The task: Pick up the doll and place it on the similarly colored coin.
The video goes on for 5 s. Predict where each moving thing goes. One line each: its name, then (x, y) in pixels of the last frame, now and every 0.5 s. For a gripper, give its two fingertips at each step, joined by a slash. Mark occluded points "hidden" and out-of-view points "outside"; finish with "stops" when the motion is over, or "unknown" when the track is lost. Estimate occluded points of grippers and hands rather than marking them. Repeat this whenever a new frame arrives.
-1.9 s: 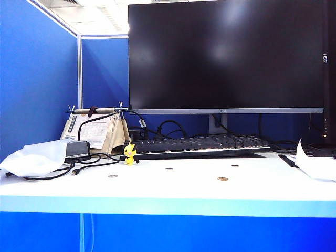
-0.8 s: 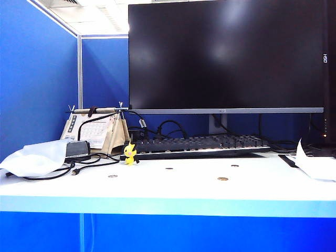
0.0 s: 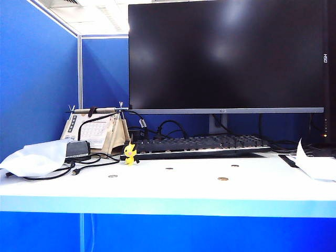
robot's left gripper: outside (3, 121)/(3, 121) (7, 119)/(7, 119) (16, 76)/(16, 76) outside outside (136, 86)/(136, 86) (130, 64)/(130, 64) (158, 104)/(162, 104) (158, 106)/(164, 106) (151, 109)/(158, 109)
robot's right gripper: outside outside (264, 41)/(287, 55) (267, 38)/(291, 53) (266, 37)/(291, 53) (268, 53)/(293, 71) (272, 19)/(297, 39) (273, 18)/(298, 38) (276, 23)/(302, 41) (275, 23)/(302, 42) (277, 30)/(304, 48)

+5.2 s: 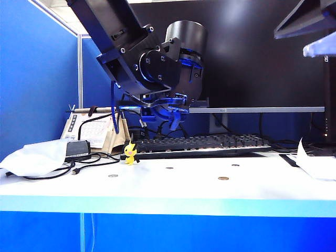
yellow Pichu doll: (131, 154) (131, 154) (131, 154) (131, 154) (131, 154) (131, 154) (131, 154) (131, 154) (135, 154) (145, 156) (146, 157)
robot's left gripper: (153, 113)/(160, 113) (158, 115)/(165, 115) (157, 116)/(163, 115) (133, 122)/(164, 117) (132, 138)/(165, 136) (121, 137)/(154, 136) (121, 143)/(154, 143) (122, 148)/(154, 148) (124, 146)/(155, 145) (131, 152)/(162, 152) (131, 160)/(162, 161)
robot's right gripper: (277, 35)/(305, 52) (277, 39)/(304, 56) (274, 40)/(301, 57) (272, 50)/(300, 66) (272, 49)/(300, 66) (272, 49)/(300, 66) (271, 53)/(299, 69) (271, 53)/(299, 69) (271, 54)/(299, 70) (270, 56)/(297, 72) (269, 56)/(297, 72)

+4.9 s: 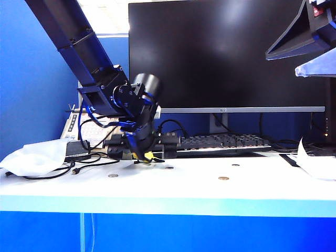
yellow Pichu doll: (146, 156) (147, 157) (155, 154) (155, 143) (181, 127) (213, 127) (226, 135) (224, 160) (224, 161) (226, 172) (226, 172)
robot's left gripper: (132, 157)/(163, 158) (132, 160)/(161, 159) (146, 159)/(161, 159) (147, 145)/(162, 144) (166, 118)/(182, 117) (217, 125)/(237, 123) (217, 137)/(237, 136) (215, 161)/(235, 162) (212, 166)/(231, 166) (213, 172)/(232, 173) (211, 173)/(236, 174)
robot's right gripper: (269, 56)/(297, 72) (269, 56)/(297, 71) (269, 56)/(297, 72) (269, 50)/(296, 66) (291, 58)/(321, 71) (296, 58)/(325, 73) (299, 84)/(330, 96) (294, 79)/(324, 92) stops

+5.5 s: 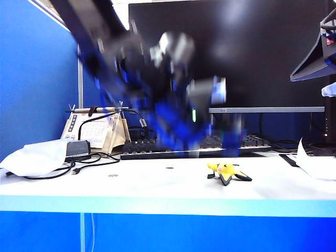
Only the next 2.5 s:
robot's left gripper: (200, 151)/(237, 154) (151, 80)/(160, 80) (69, 98)/(70, 97) (9, 140)/(11, 140) outside outside
robot's right gripper: (293, 78)/(322, 92) (295, 67)/(325, 82) (297, 64)/(326, 78) (321, 30)/outside outside outside

